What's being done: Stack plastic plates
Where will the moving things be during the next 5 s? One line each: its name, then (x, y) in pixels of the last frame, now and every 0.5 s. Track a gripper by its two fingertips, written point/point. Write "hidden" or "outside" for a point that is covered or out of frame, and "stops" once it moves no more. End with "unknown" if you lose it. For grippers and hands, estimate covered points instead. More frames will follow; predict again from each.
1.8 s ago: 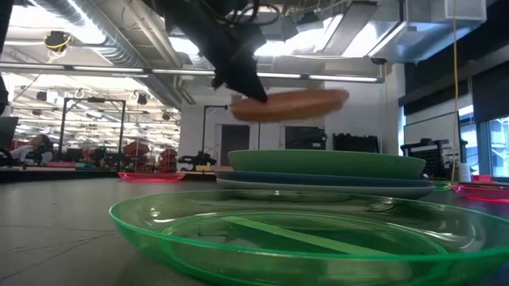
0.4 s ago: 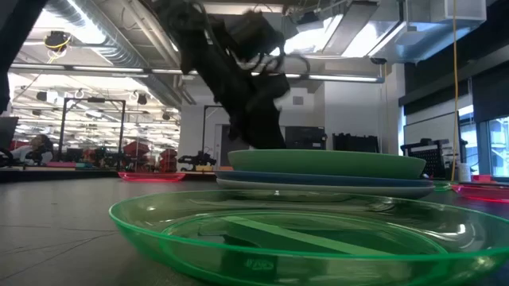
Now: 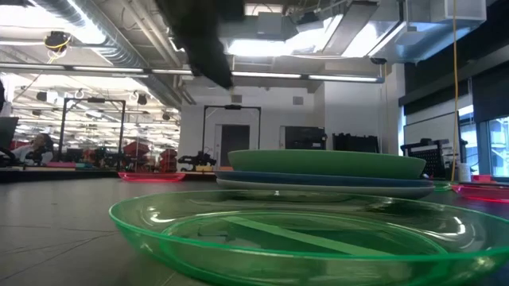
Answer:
purple plate: hidden hidden hidden hidden hidden hidden (16, 52) (138, 40) (263, 63) (308, 102) (322, 128)
left gripper: (231, 88)/(227, 86) (154, 32)/(149, 27) (84, 52)/(82, 45) (44, 103)/(44, 95) (61, 89)/(60, 81) (79, 75)/(77, 68) (96, 60)/(94, 54) (167, 41)/(163, 35) (228, 67)/(225, 62) (264, 98)/(262, 94) (276, 126)/(274, 121)

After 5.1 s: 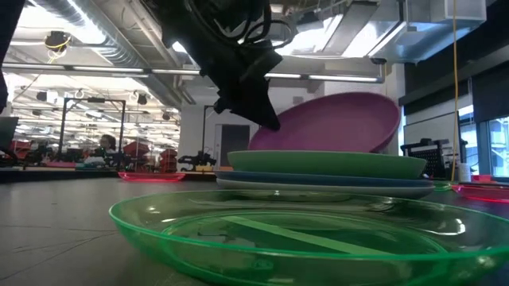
purple plate: (324, 132) (320, 140) (315, 149) (312, 154) stops
translucent pink plate: (490, 192) (490, 192) (490, 192) (490, 192) (490, 192) (490, 192) (484, 183) (475, 168) (430, 147) (363, 122) hidden
left gripper: (278, 130)/(276, 126) (258, 126)/(257, 121) (238, 121)/(239, 116) (223, 115)/(225, 109) (216, 105)/(218, 98) (209, 96)/(211, 88) stops
right gripper: outside outside outside outside outside (507, 196)/(506, 188) (502, 185)/(499, 177) (491, 165)/(487, 160) (445, 139)/(441, 133) (377, 108)/(372, 102) (370, 96)/(365, 89)

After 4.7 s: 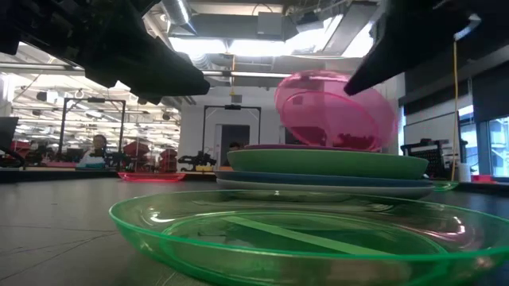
translucent green plate: (317, 237) (317, 237) (317, 237) (317, 237) (317, 235) (318, 232) (307, 173) (304, 79) (362, 34) (347, 71) (319, 140)
left gripper: (207, 93)/(210, 85) (206, 93)/(209, 86) (205, 93)/(208, 86) (204, 94)/(207, 87) (202, 102)/(205, 94) (188, 114)/(192, 106) (182, 119)/(187, 110) stops
right gripper: (349, 95)/(344, 89) (384, 96)/(378, 89) (419, 96)/(412, 89) (453, 97)/(445, 89) (443, 160)/(434, 148) (436, 208)/(425, 201) (421, 189)/(407, 179) outside outside (367, 69)/(357, 63) (343, 137)/(335, 132)

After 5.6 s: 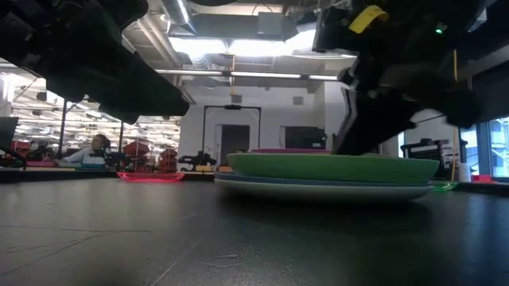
purple plate: (322, 158) (322, 158) (337, 157) stops
translucent green plate: (423, 185) (423, 185) (423, 185) (423, 185) (423, 185) (423, 185) (423, 185) (426, 184) (429, 184) hidden (349, 149)
left gripper: (185, 114)/(189, 106) (185, 114)/(190, 106) (185, 114)/(190, 106) (186, 115)/(191, 106) (187, 116)/(192, 107) (189, 116)/(193, 107) (189, 116)/(194, 107) (196, 119)/(201, 110) (203, 122)/(207, 113) stops
right gripper: (340, 161)/(331, 156) (348, 162)/(334, 156) (401, 102)/(391, 92) (424, 131)/(416, 124) (421, 166)/(413, 163) (416, 178)/(407, 175) (418, 187)/(410, 183) (417, 186)/(412, 183) (412, 183)/(408, 180) (386, 165)/(382, 162) (361, 139)/(357, 136)

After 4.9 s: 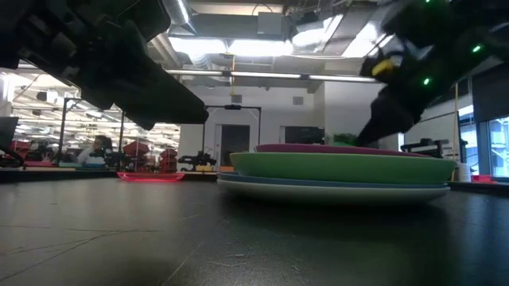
translucent green plate: (347, 154) (357, 127) (365, 110) (348, 137) (349, 141) (335, 139) (324, 138) hidden hidden hidden hidden
translucent pink plate: (151, 176) (151, 176) (151, 176) (151, 176) (151, 176) (151, 176) (151, 176) (153, 175) (175, 158) (241, 106) (293, 108)
left gripper: (204, 123)/(208, 114) (201, 109)/(205, 101) (197, 98)/(200, 91) (189, 90)/(192, 83) (194, 118)/(197, 114) (181, 146)/(183, 142) (166, 171)/(168, 167) (161, 178)/(164, 173) (181, 152)/(183, 147) (234, 92)/(236, 87) (287, 95)/(289, 89)
right gripper: (357, 146)/(353, 143) (378, 110)/(374, 106) (394, 87)/(391, 80) (371, 115)/(367, 107) (371, 115)/(366, 108) (366, 108)/(360, 96) (365, 107)/(357, 94) (375, 100)/(364, 89) (383, 45)/(378, 37) outside outside

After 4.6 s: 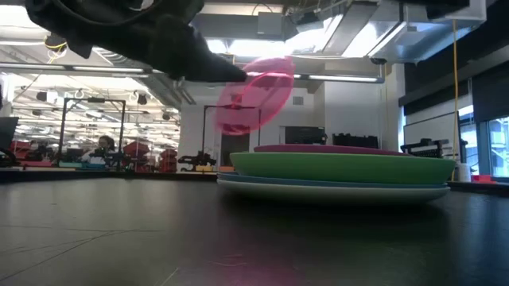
translucent pink plate: (254, 95) (302, 111) hidden hidden hidden hidden hidden hidden hidden hidden hidden
left gripper: (245, 80)/(247, 75) (298, 98)/(300, 93) (295, 94)/(298, 87) (244, 77)/(248, 68) (206, 62)/(208, 54) (187, 49)/(188, 41) (161, 57)/(161, 51) (144, 62)/(143, 56) (135, 66)/(134, 60) (134, 75)/(134, 68) (134, 75)/(134, 68)
right gripper: outside outside outside (340, 74)/(334, 67) (353, 65)/(348, 58) (375, 50)/(372, 43) (395, 47)/(393, 41) (401, 54)/(400, 49) (403, 62)/(401, 56) (401, 73)/(400, 68) (404, 72)/(402, 66)

